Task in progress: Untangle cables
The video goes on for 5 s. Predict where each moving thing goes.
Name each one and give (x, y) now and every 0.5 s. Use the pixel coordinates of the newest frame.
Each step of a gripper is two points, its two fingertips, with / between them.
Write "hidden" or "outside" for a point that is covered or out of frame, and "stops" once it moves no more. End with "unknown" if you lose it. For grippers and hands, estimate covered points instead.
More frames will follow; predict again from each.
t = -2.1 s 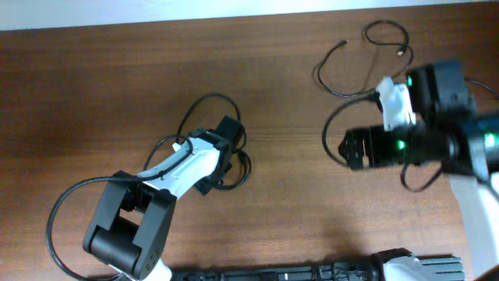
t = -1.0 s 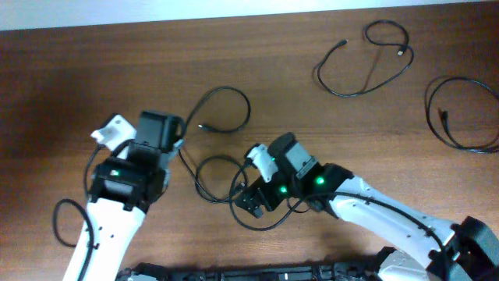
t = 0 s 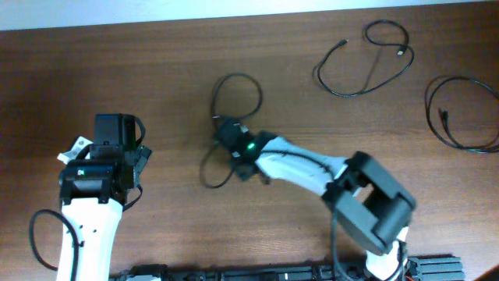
black double-loop cable: (239, 125) (353, 114) (340, 88) (350, 95) (405, 147) (423, 171) (413, 174) (404, 177) (401, 179) (401, 179) (404, 175)
robot's right gripper: (244, 162)/(244, 162) (396, 127)/(397, 127) (353, 102)/(353, 102) (372, 73)/(373, 73) (458, 135)/(458, 135) (437, 143)/(437, 143) (411, 154)/(411, 154) (402, 147)/(402, 148) (379, 122)/(408, 136) (399, 172)/(399, 172) (416, 165)/(416, 165)

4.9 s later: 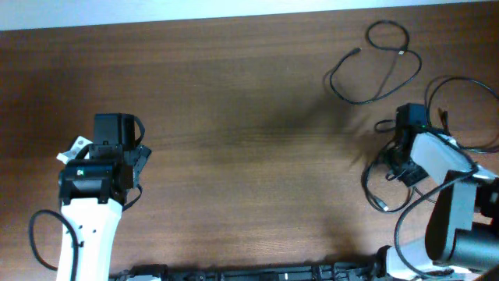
black double-loop cable: (401, 179) (419, 158) stops
black round-coiled cable: (464, 115) (464, 115) (464, 115) (462, 99) (462, 93) stops
robot's right gripper: (404, 175)/(404, 175) (411, 137)/(411, 137) (476, 156)/(476, 157) (488, 137)/(488, 137) outside (409, 73)/(418, 74) (389, 221)/(436, 220) (388, 224)/(440, 224) (358, 153)/(401, 144) (353, 155)/(393, 148) (353, 155)/(393, 148)

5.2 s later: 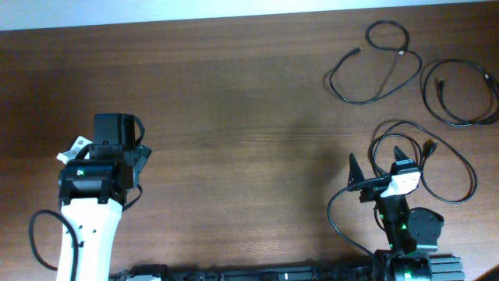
robot's left gripper: (108, 194)/(131, 155) (128, 183)/(154, 148) (105, 209)/(152, 195) (114, 271)/(159, 259) (114, 278)/(159, 267) (106, 215)/(151, 209) (137, 165)/(179, 165) stops

